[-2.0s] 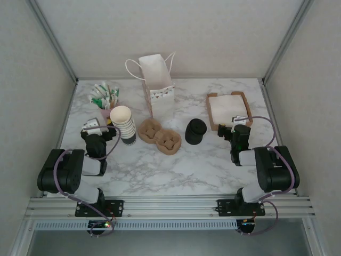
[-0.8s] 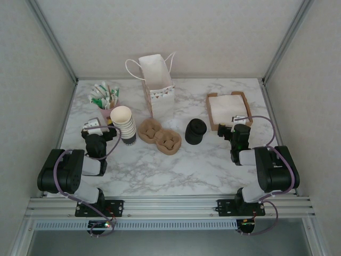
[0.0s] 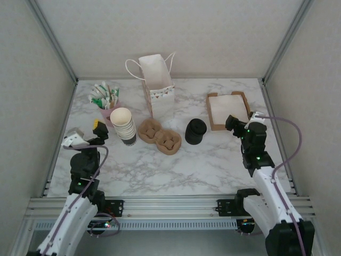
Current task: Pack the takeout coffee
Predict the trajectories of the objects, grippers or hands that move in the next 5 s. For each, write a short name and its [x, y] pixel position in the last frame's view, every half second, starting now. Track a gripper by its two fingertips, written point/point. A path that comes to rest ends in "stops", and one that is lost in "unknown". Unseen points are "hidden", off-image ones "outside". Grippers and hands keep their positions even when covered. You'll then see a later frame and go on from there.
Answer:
green paper cup: [123, 121] [123, 121] [123, 121] [123, 121] [123, 121] [123, 121] [123, 122] [121, 115] [117, 103] [133, 109] [160, 134]
robot's left gripper: [77, 127]/[95, 119] [80, 119]/[94, 109] [91, 117]/[106, 107] [101, 122]/[110, 118] [109, 119]/[115, 117] [109, 120]/[113, 119] [110, 119]/[111, 119] [108, 113]/[109, 112] [104, 101]/[104, 101] [111, 99]/[111, 99] [151, 129]/[151, 129]
robot's right gripper: [233, 116]/[251, 123] [227, 117]/[244, 125] [211, 121]/[225, 127] [188, 128]/[202, 128] [184, 131]/[197, 129] [184, 131]/[197, 129] [185, 132]/[197, 130] [185, 132]/[198, 130] [185, 133]/[201, 131] [193, 127]/[211, 126] [209, 122]/[229, 125]

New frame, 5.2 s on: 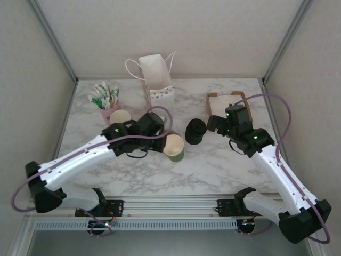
green paper cup: [174, 148] [186, 162] stops
robot's left gripper: [163, 141]/[164, 141] [177, 154]/[178, 154] [172, 151]/[183, 154] [160, 122]/[180, 124] [161, 123]/[180, 127] [157, 124]/[175, 130] stops
robot's right gripper: [213, 121]/[233, 127] [217, 124]/[236, 131] [217, 125]/[236, 132] [213, 126]/[232, 130] [209, 125]/[228, 130] [198, 126]/[215, 131] [192, 123]/[209, 128] [192, 122]/[208, 126] [192, 123]/[207, 127] stops

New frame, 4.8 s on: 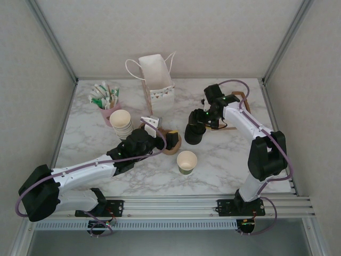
black cup lid: [197, 126] [197, 125] [198, 124] [199, 123] [195, 138] [192, 154] [192, 160] [190, 160] stops
robot's left gripper: [159, 125]/[176, 131] [159, 125]/[176, 131] [159, 125]/[176, 131] [158, 126]/[174, 132] [145, 124]/[162, 129] stops
robot's right gripper: [192, 123]/[205, 127] [192, 123]/[205, 126] [192, 123]/[205, 126] [194, 121]/[206, 124] [190, 128]/[202, 129] [186, 152]/[199, 149] [187, 160]/[200, 156] [184, 158]/[197, 153] [183, 160]/[196, 155] stops

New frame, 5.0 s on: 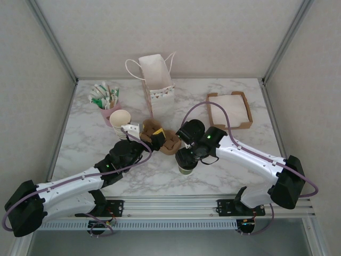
robot's left gripper: [143, 125]/[161, 129] [144, 125]/[161, 129] [144, 125]/[161, 129] [144, 125]/[161, 129] [144, 125]/[161, 129] [144, 125]/[161, 129] [159, 127]/[173, 130] [170, 146]/[172, 146] [175, 157]/[175, 157] [176, 159]/[176, 159] [176, 160]/[176, 160]
robot's right gripper: [181, 160]/[194, 155] [181, 161]/[194, 155] [181, 161]/[194, 155] [181, 160]/[194, 155] [180, 160]/[194, 155] [177, 158]/[195, 151] [193, 154]/[208, 152] [201, 158]/[204, 159] [199, 160]/[199, 160] [198, 160]/[198, 160] [196, 160]/[196, 160]

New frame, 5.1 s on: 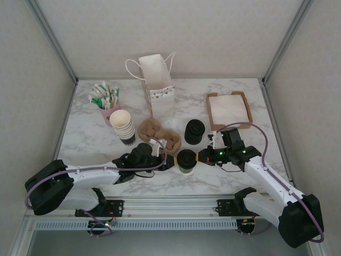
robot's left gripper: [176, 160]/[176, 160] [177, 164]/[177, 164] [178, 166]/[178, 166] [170, 159]/[171, 159] [172, 153]/[172, 153] [173, 155]/[173, 155] [171, 157]/[172, 157] [171, 156]/[171, 156] [163, 150]/[167, 149] [150, 127]/[164, 125] [142, 108]/[160, 105]
robot's right gripper: [196, 159]/[196, 159] [195, 155]/[195, 155] [196, 150]/[196, 150] [197, 151]/[197, 151] [195, 159]/[195, 159] [193, 160]/[193, 160] [191, 160]/[191, 160] [191, 160]/[192, 160] [190, 151]/[197, 153] [190, 142]/[206, 142] [192, 126]/[211, 129]

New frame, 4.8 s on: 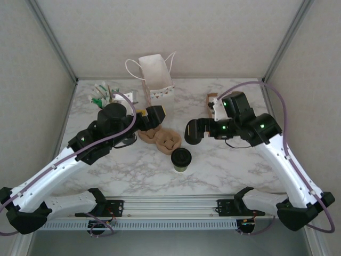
patterned paper bag: [158, 88] [158, 88] [158, 88] [158, 88] [158, 88] [158, 88] [158, 88] [159, 87] [156, 81] [164, 66] [199, 78]
robot's left gripper: [145, 111]/[162, 108] [139, 127]/[158, 124] [129, 135]/[145, 130] [123, 133]/[140, 127] [120, 132]/[138, 125] [121, 131]/[138, 125] [121, 131]/[137, 125] [120, 131]/[137, 125] [120, 131]/[137, 125] [121, 130]/[138, 124] [128, 126]/[144, 121]
robot's right gripper: [190, 131]/[208, 132] [192, 128]/[211, 131] [186, 115]/[201, 115] [166, 89]/[178, 87] [151, 87]/[160, 85] [145, 86]/[151, 84] [143, 85]/[148, 84] [145, 86]/[148, 85] [150, 80]/[150, 80] [164, 57]/[164, 57] [208, 73]/[208, 73]

